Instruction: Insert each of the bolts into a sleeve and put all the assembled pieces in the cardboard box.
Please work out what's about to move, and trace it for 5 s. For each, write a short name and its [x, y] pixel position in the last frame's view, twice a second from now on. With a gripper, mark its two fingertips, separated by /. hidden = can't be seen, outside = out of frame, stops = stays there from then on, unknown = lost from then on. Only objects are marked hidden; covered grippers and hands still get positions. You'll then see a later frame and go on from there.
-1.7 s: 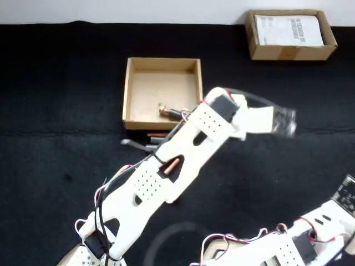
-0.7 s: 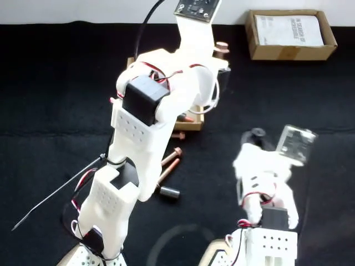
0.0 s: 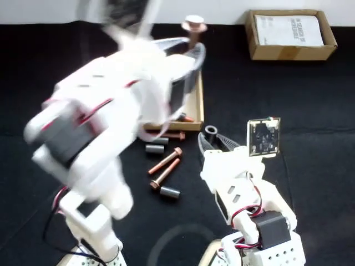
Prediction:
copper bolt: [192, 44] [202, 61] [212, 77] [221, 91] [223, 94] [214, 93] [213, 95] [212, 97] [212, 98] [213, 99] [212, 108]
left gripper: [187, 40]/[201, 44] [197, 56]/[210, 61] [207, 72]/[219, 77] [216, 86]/[228, 91] [219, 90]/[229, 94] [210, 90]/[220, 94] [210, 91]/[220, 95] [209, 92]/[219, 96] [210, 94]/[220, 98] [210, 96]/[220, 100] [206, 102]/[221, 109]
right gripper: [201, 134]/[217, 135] [201, 133]/[217, 133] [201, 132]/[217, 131] [201, 131]/[217, 129] [201, 132]/[217, 129] [200, 130]/[215, 128] [200, 131]/[215, 130] [199, 132]/[214, 131] [200, 130]/[216, 129] stops

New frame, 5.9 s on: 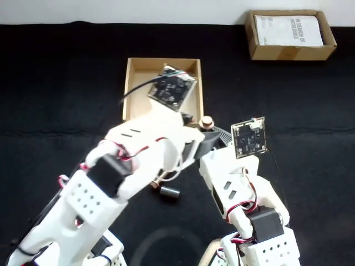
copper bolt: [206, 131] [206, 111] [204, 92] hidden hidden hidden hidden [186, 101] stops
dark metal sleeve: [206, 131] [206, 111] [204, 91] hidden hidden hidden hidden [183, 96] stops
left gripper: [192, 117]/[220, 134] [154, 127]/[171, 139] [100, 143]/[105, 142] [65, 155]/[70, 154] [58, 164]/[63, 163] [51, 172]/[57, 172] [45, 180]/[50, 179] [43, 187]/[48, 185] [38, 190]/[43, 188] stops
right gripper: [199, 128]/[214, 128] [196, 109]/[214, 107] [186, 89]/[201, 87] [173, 91]/[187, 87] [172, 95]/[188, 89] [171, 100]/[190, 91] [162, 149]/[181, 137] [160, 188]/[177, 174] [162, 195]/[176, 179] [160, 198]/[173, 181] [160, 199]/[172, 183]

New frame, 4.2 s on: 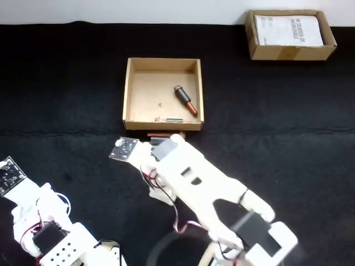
left gripper: [35, 191]/[41, 189] [35, 191]/[41, 189] [35, 191]/[41, 189] [31, 193]/[36, 191] [31, 193]/[36, 191] [47, 178]/[53, 177] [89, 149]/[101, 152] [130, 144]/[146, 151] [156, 167]/[169, 178] [158, 179]/[171, 192] [149, 167]/[162, 176]
right gripper: [163, 197]/[175, 181] [159, 198]/[171, 181] [161, 200]/[172, 185] [160, 198]/[166, 188] [143, 182]/[149, 173] [141, 137]/[151, 130] [197, 156]/[208, 150] [233, 168]/[244, 164] [236, 169]/[248, 165] stops

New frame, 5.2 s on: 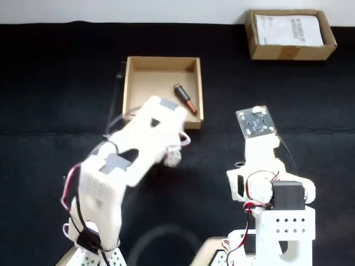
copper bolt: [185, 99] [184, 98] [183, 99] [174, 105] [172, 108] [171, 109] [171, 109] [171, 109] [171, 109] hidden hidden
dark metal sleeve: [182, 94] [180, 93] [179, 94] [169, 103] [167, 106] [167, 107] [167, 107] [167, 107] [167, 107] hidden hidden
copper bolt with sleeve: hidden [175, 109] [174, 109] [171, 114] [171, 115] [171, 115] [171, 115] [171, 115] [171, 115] hidden hidden
copper bolt: hidden [141, 141] [141, 142] [141, 142] [141, 143] [136, 149] [133, 136] [133, 114] [153, 110] [185, 106] [188, 114]
dark metal sleeve: [240, 167] [239, 166] [237, 162] [232, 163] [232, 163] [231, 158] [211, 131] [190, 132] [185, 145] stops
left gripper: [145, 161]/[159, 169] [121, 120]/[136, 125] [125, 127]/[141, 134] [116, 140]/[131, 148] [116, 140]/[128, 147] [121, 141]/[128, 140] [122, 128]/[129, 125] [126, 104]/[134, 102] [148, 98]/[158, 98] [180, 99]/[191, 102] [185, 107]/[196, 111]
right gripper: [235, 171]/[246, 167] [234, 170]/[245, 166] [232, 166]/[243, 162] [227, 167]/[239, 162] [226, 167]/[238, 162] [225, 161]/[237, 157] [203, 135]/[218, 131] [180, 135]/[197, 133] [176, 148]/[192, 145] stops

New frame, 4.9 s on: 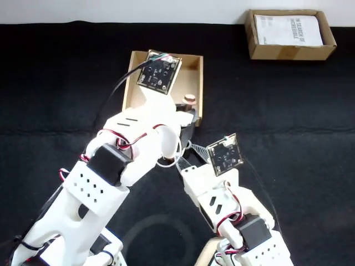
copper bolt: [187, 113] [195, 119] [187, 138] [188, 142] [192, 138] [191, 95] hidden hidden hidden hidden [193, 99]
dark metal sleeve: [186, 146] hidden hidden hidden [192, 138] [191, 95] hidden hidden hidden hidden [193, 93]
left gripper: [184, 106]/[194, 110] [192, 111]/[202, 115] [181, 126]/[195, 131] [178, 136]/[194, 143] [150, 155]/[172, 167] [85, 147]/[89, 146] [62, 154]/[66, 154] [53, 161]/[58, 161] [53, 167]/[58, 167] stops
right gripper: [176, 149]/[192, 145] [177, 149]/[193, 146] [182, 148]/[197, 144] [181, 148]/[197, 145] [184, 136]/[200, 134] [183, 98]/[199, 95] [181, 101]/[194, 96] [173, 114]/[184, 105] [159, 132]/[169, 120] [155, 142]/[163, 127] [156, 144]/[163, 129]

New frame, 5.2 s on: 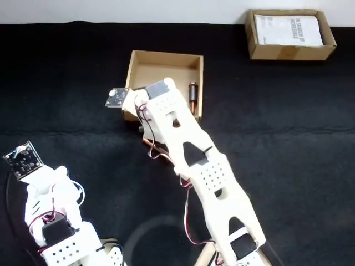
dark metal sleeve: hidden hidden hidden [213, 73] [265, 122] [302, 183] [342, 178] [350, 173] [347, 170] [346, 166] [349, 163]
left gripper: [54, 170]/[59, 169] [54, 170]/[59, 169] [55, 169]/[60, 168] [67, 169]/[72, 169] [88, 163]/[96, 164] [115, 151]/[127, 155] [146, 140]/[154, 149] [158, 143]/[156, 157] [164, 142]/[160, 158] [166, 144]/[163, 156] [165, 145]/[164, 151]
right gripper: [156, 144]/[162, 129] [156, 139]/[160, 130] [154, 87]/[164, 80] [200, 73]/[224, 70] [251, 117]/[277, 121] [292, 174]/[312, 184] [334, 170]/[348, 183] [344, 167]/[354, 179] [341, 164]/[354, 175] [340, 159]/[353, 171] [343, 155]/[354, 168]

